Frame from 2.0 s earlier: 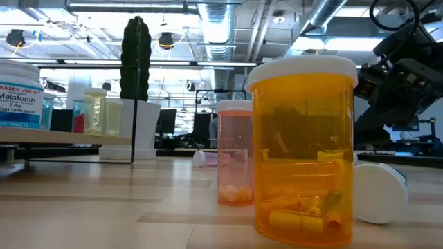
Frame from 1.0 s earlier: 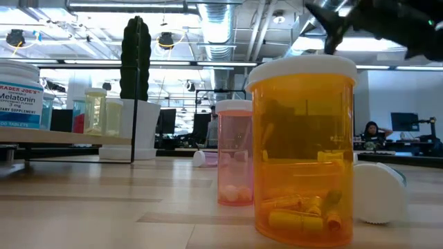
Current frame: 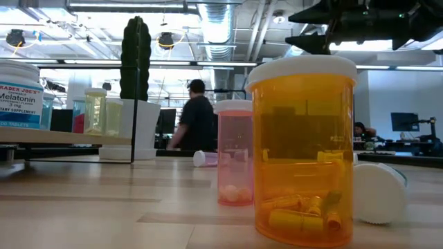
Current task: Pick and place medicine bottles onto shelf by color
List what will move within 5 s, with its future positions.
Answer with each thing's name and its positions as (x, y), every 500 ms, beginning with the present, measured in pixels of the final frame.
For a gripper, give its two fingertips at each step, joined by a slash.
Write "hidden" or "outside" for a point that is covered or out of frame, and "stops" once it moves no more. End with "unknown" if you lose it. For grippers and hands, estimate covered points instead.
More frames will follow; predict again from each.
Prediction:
robot's right gripper: (287, 20)/(285, 42) (286, 26)/(285, 46) (286, 26)/(285, 46) (286, 26)/(285, 46) (286, 26)/(285, 46) (286, 26)/(285, 46) (286, 26)/(285, 46) (286, 26)/(285, 46) (286, 28)/(286, 49) (286, 32)/(286, 52) (287, 39)/(287, 58)

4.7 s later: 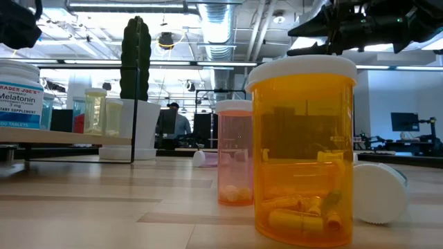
robot's left gripper: outside outside outside outside (19, 37)/(34, 30) outside outside outside outside stops
robot's right gripper: (287, 35)/(286, 55) (287, 36)/(287, 56) (286, 21)/(284, 43) (292, 30)/(295, 47) (286, 26)/(291, 43) (333, 80)/(342, 87) (329, 116)/(339, 119) (336, 140)/(346, 141) (339, 153)/(350, 155) (339, 162)/(350, 162) (338, 159)/(342, 159)

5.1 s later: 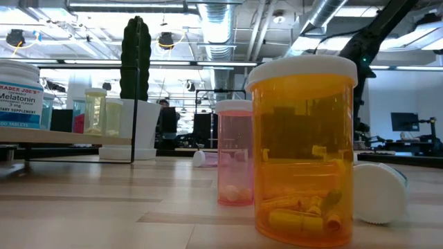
pale yellow pill bottle: (327, 152) (301, 87) (276, 21) hidden hidden hidden hidden hidden (185, 17) (104, 13) hidden
robot's left gripper: outside outside outside outside outside outside outside outside outside (112, 21)/(115, 14) outside
robot's right gripper: (334, 155)/(338, 156) (308, 108)/(311, 112) (285, 30)/(288, 38) outside outside outside outside outside outside/(304, 13) (310, 16)/(310, 25) (323, 44)/(326, 51)

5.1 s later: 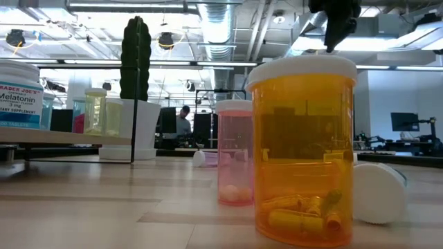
robot's left gripper: outside outside outside outside outside outside outside outside/(9, 4) (107, 4)/outside (128, 12)/(140, 0) outside
robot's right gripper: (325, 46)/(328, 52) (323, 45)/(326, 52) (323, 45)/(326, 52) (321, 45)/(325, 51) (322, 45)/(326, 52) (327, 46)/(330, 53) (336, 47)/(337, 54) (347, 64)/(350, 70) (376, 90)/(380, 92) (433, 66)/outside outside

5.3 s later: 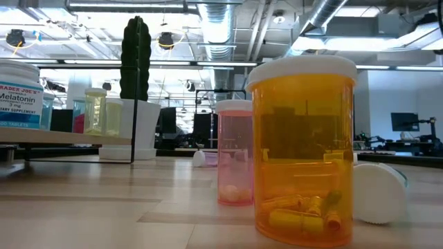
bottle with red pills: hidden hidden hidden hidden hidden hidden hidden (360, 124) (299, 129) (255, 137) (253, 143)
robot's right gripper: outside outside outside outside outside outside outside (412, 118)/(394, 115) (294, 122)/(291, 121) (249, 109)/(251, 113) (251, 128)/(254, 131)

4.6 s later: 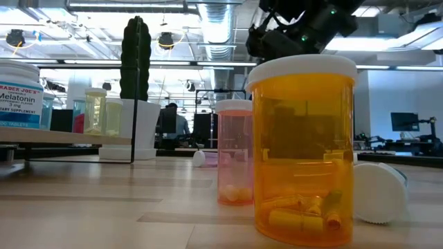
bottle with red pills: (253, 138) (253, 144) (253, 148) stops
small white-capped pill bottle: (341, 158) (341, 158) (341, 158) (341, 158) (341, 158) (341, 158) (341, 158) (341, 158) (341, 158) (309, 150) (297, 144)
robot's right gripper: (248, 109)/(251, 113) (249, 130)/(252, 132) (245, 145)/(249, 146) (238, 143)/(242, 145) (231, 131)/(238, 134) (245, 91)/(251, 96) (337, 125)/(340, 125) (343, 147)/(346, 146) (342, 166)/(345, 166) (299, 152)/(311, 156) (285, 145)/(297, 151)

